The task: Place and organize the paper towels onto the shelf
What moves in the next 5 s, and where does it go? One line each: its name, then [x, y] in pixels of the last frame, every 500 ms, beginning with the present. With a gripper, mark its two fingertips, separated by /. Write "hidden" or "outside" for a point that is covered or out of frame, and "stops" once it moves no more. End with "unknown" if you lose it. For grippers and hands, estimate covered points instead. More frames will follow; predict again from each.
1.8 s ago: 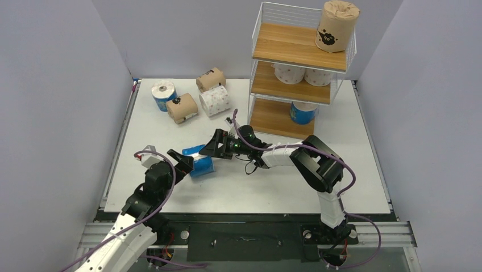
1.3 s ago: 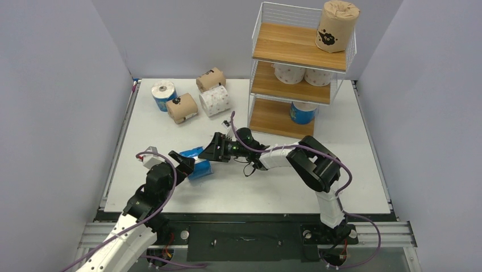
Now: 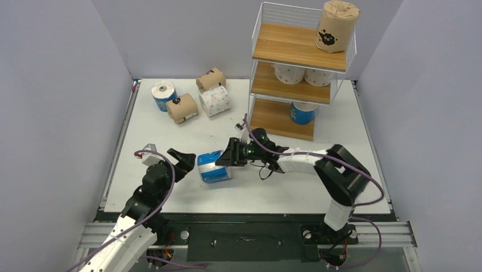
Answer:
blue-wrapped paper roll: [214, 167] [232, 167] [250, 168] [268, 168] [269, 168] [270, 168] [274, 166] [286, 157] [287, 146] [285, 136] [283, 130]
robot's left gripper: [182, 165]/[194, 155] [185, 162]/[199, 152] [192, 163]/[205, 153] [196, 162]/[209, 153] [200, 164]/[213, 155] [205, 168]/[219, 159] stops
robot's right gripper: [215, 164]/[220, 165] [256, 168]/[263, 164] [263, 171]/[271, 167] [262, 167]/[276, 161] [275, 163]/[290, 167] [274, 161]/[287, 166] [277, 162]/[284, 165] [294, 154]/[300, 158] [294, 142]/[300, 147] [290, 133]/[296, 139] [289, 128]/[293, 134]

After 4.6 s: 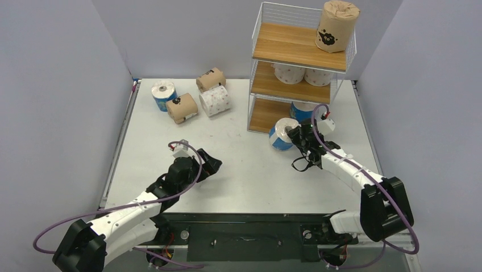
blue-wrapped paper roll: [284, 134] [282, 129] [281, 124] [279, 123] [277, 123] [277, 122] [278, 122] [278, 122] [278, 120] [278, 116] [278, 114]
robot's right gripper: [290, 132]/[295, 138] [289, 127]/[293, 133] [287, 122]/[291, 129] [283, 119]/[289, 127] [282, 118]/[289, 128] [287, 116]/[295, 125] [282, 142]/[284, 143] [278, 145]/[278, 145] [277, 136]/[277, 136] [277, 128]/[277, 128] [276, 123]/[276, 123]

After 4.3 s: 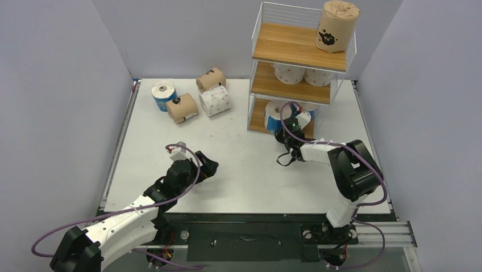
blue-wrapped paper roll: [278, 117] [278, 115] [277, 113] [277, 110] [278, 110] [279, 107] stops
robot's left gripper: [202, 170]/[217, 163] [202, 170]/[217, 163] [201, 170]/[216, 163] [201, 171]/[217, 164] [200, 170]/[216, 163] [200, 169]/[216, 163] [199, 169]/[215, 163] [199, 170]/[215, 163] [196, 171]/[212, 163] [178, 142]/[192, 128] [154, 108]/[166, 90]
robot's right gripper: [278, 131]/[278, 131] [277, 124]/[277, 124] [274, 124]/[275, 124] [271, 129]/[271, 129] [269, 122]/[269, 122] [270, 114]/[270, 114] [274, 112]/[274, 112] [276, 110]/[276, 110] [268, 119]/[269, 122] [256, 149]/[261, 150] [268, 162]/[280, 162]

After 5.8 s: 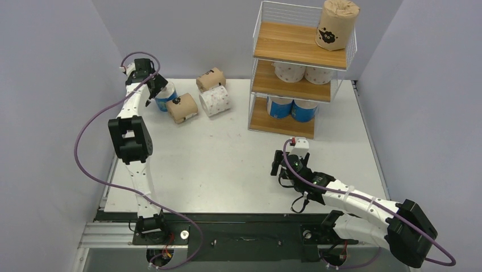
blue-wrapped paper roll: [164, 96] [164, 96] [164, 98] [164, 95] [179, 97] [213, 126] [247, 155] [263, 163] stops
robot's left gripper: [150, 100]/[163, 86] [152, 102]/[162, 91] [155, 98]/[160, 93] [151, 98]/[156, 92] [166, 91]/[172, 85] [229, 128]/[238, 128] [246, 153]/[254, 155] [255, 153]/[263, 155] [247, 146]/[268, 149] [215, 160]/[235, 159] [211, 161]/[229, 158]
robot's right gripper: [273, 164]/[288, 165] [273, 165]/[287, 166] [277, 160]/[290, 163] [279, 160]/[292, 163] [283, 158]/[295, 161] [293, 157]/[305, 161] [301, 155]/[317, 162] [295, 160]/[310, 166] [292, 158]/[307, 167] [272, 157]/[288, 161] [267, 157]/[282, 160]

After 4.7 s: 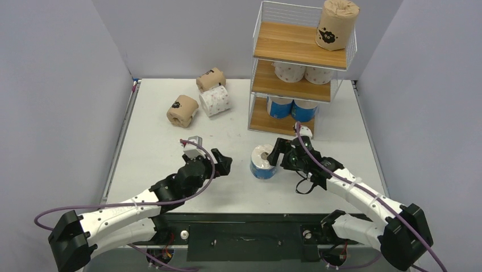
blue-wrapped paper roll: [264, 162] [264, 162] [268, 148] [273, 135] [276, 123] [272, 117] [270, 118] [271, 118] [271, 118] [268, 116] [265, 115]
robot's left gripper: [213, 161]/[231, 158] [211, 162]/[229, 159] [210, 162]/[228, 159] [208, 162]/[227, 159] [207, 163]/[225, 160] [206, 164]/[225, 161] stops
robot's right gripper: [268, 158]/[283, 161] [267, 156]/[278, 159] [283, 146]/[290, 150] [283, 131]/[289, 136] [280, 120]/[285, 126] [276, 114]/[281, 120] [273, 112]/[281, 122] [282, 116]/[288, 122] [278, 131]/[278, 131] [273, 128]/[273, 128] [271, 127]/[271, 127]

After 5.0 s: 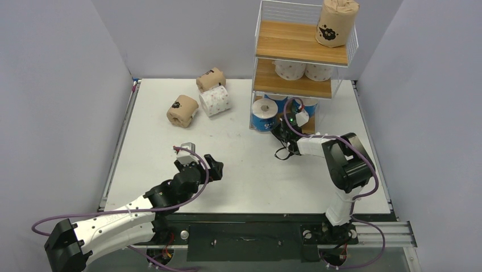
robot's left gripper: [203, 166]/[222, 163] [203, 166]/[222, 163] [203, 166]/[222, 163] [201, 165]/[219, 160] [189, 150]/[206, 140] [180, 132]/[192, 116] [187, 114]/[199, 99] [192, 107]/[205, 95] [196, 107]/[209, 95] [201, 107]/[213, 95] [206, 102]/[217, 91]
robot's right gripper: [271, 127]/[271, 127] [272, 128]/[272, 128] [290, 125]/[290, 125] [302, 140]/[302, 140] [281, 150]/[298, 153] [275, 158]/[292, 160] [274, 168]/[291, 168] [275, 169]/[292, 170] [276, 169]/[293, 169] stops

